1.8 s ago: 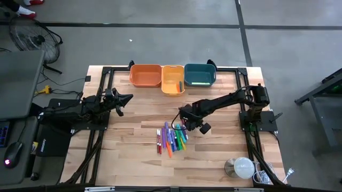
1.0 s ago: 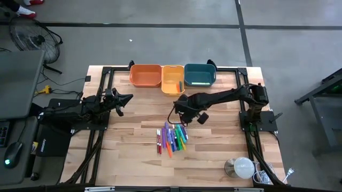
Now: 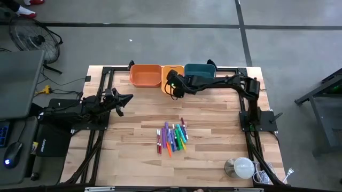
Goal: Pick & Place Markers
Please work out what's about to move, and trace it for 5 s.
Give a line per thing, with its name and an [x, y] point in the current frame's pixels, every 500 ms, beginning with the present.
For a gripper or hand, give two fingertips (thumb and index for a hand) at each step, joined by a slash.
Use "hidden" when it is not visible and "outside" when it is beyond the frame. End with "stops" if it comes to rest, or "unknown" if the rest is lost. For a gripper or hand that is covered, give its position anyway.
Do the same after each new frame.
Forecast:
pink marker: hidden hidden [170, 93] hidden hidden [166, 86] stops
hand on the right: [194, 191]/[200, 189] [194, 191]/[200, 189] [194, 191]/[200, 189] [189, 190]/[199, 186] [168, 191]/[185, 186] [165, 190]/[185, 185] [172, 186]/[190, 182] outside outside outside outside
robot's right gripper: [179, 79]/[178, 79] [178, 81]/[177, 81] [177, 84]/[175, 82] [173, 86]/[169, 82] [172, 86]/[169, 80] [168, 76]/[169, 70] [169, 73]/[171, 66] [173, 80]/[177, 75] [179, 102]/[183, 98] [184, 116]/[190, 112] [185, 127]/[191, 124]

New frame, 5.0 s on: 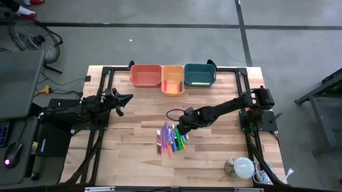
robot's right gripper: [185, 127]/[191, 124] [184, 130]/[190, 127] [183, 128]/[188, 124] [184, 130]/[188, 126] [185, 133]/[190, 128] [185, 132]/[190, 128] [187, 132]/[192, 128] [190, 131]/[191, 130] [190, 130]/[190, 130] [191, 115]/[191, 114] [209, 94]/[210, 93]

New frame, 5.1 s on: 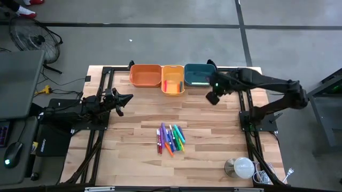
maroon and white marker: hidden hidden [210, 74] [203, 77] [195, 80] [187, 82] [179, 82] [170, 81] [166, 82] [164, 83] [164, 84]
robot's left gripper: [133, 96]/[133, 96] [133, 96]/[133, 96] [133, 96]/[133, 96] [133, 96]/[133, 96] [133, 96]/[133, 96] [133, 95]/[133, 95] [132, 94]/[132, 94] [134, 90]/[136, 93] [145, 84]/[146, 89] [163, 82]/[164, 87] [169, 82]/[170, 86]
robot's right gripper: [214, 90]/[214, 89] [217, 81]/[218, 80] [211, 80]/[212, 80] [204, 80]/[204, 80] [198, 84]/[198, 84] [190, 87]/[190, 86] [182, 86]/[182, 86] [171, 83]/[172, 83] [166, 85]/[166, 84] [165, 86]/[165, 86] [165, 88]/[165, 88]

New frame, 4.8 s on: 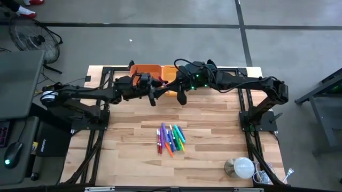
maroon and white marker: [164, 84] [164, 83] [163, 83] [159, 79] [150, 72] [147, 73] [147, 78] [148, 83] stops
robot's left gripper: [169, 82]/[170, 87] [169, 83]/[170, 84] [169, 83]/[169, 83] [164, 75]/[165, 75] [151, 70]/[152, 71] [148, 73]/[149, 74] [146, 76]/[146, 77] [148, 77]/[148, 79] [146, 76]/[147, 79] [144, 85]/[145, 87] [139, 107]/[140, 109]
robot's right gripper: [165, 88]/[165, 87] [166, 89]/[166, 89] [166, 90]/[166, 88] [178, 83]/[180, 78] [185, 81]/[187, 76] [187, 79]/[190, 74] [188, 79]/[191, 74] [188, 79]/[191, 75] [191, 83]/[194, 78] [196, 89]/[199, 85] [195, 106]/[198, 102]

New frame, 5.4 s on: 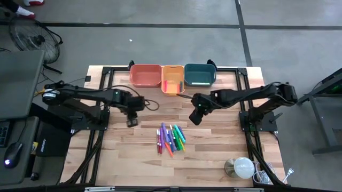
robot's left gripper: [137, 112]/[137, 115] [141, 114]/[141, 117] [142, 117]/[142, 119] [143, 118]/[143, 120] stops
robot's right gripper: [192, 116]/[194, 112] [184, 119]/[187, 116] [184, 124]/[188, 121] [183, 129]/[186, 126] [180, 130]/[184, 126] [181, 134]/[186, 128] [187, 132]/[191, 127] [192, 134]/[193, 127] [193, 134]/[193, 127] [191, 133]/[191, 129] [188, 130]/[188, 129]

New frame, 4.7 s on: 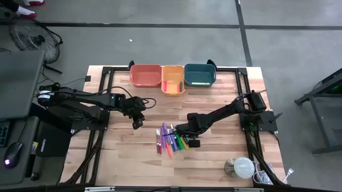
purple marker: [185, 137] [183, 134] [182, 119] [178, 102] [177, 85] [175, 82] [174, 84] [172, 86] [169, 87] stops
teal marker: hidden hidden hidden [185, 131] [188, 129] [191, 128] [195, 125] [199, 123] [203, 120] [207, 118] [211, 116]
robot's left gripper: [144, 117]/[145, 119] [144, 117]/[145, 119] [145, 117]/[145, 119] [145, 116]/[146, 119] [147, 113]/[148, 116] [149, 110]/[150, 112] stops
robot's right gripper: [190, 132]/[190, 130] [188, 128]/[188, 128] [186, 121]/[186, 120] [177, 102]/[177, 102] [176, 83]/[177, 82] [172, 82]/[172, 82] [172, 82]/[173, 82] [170, 84]/[173, 83] [185, 85]/[189, 83] [205, 101]/[209, 97] [209, 109]/[215, 104]

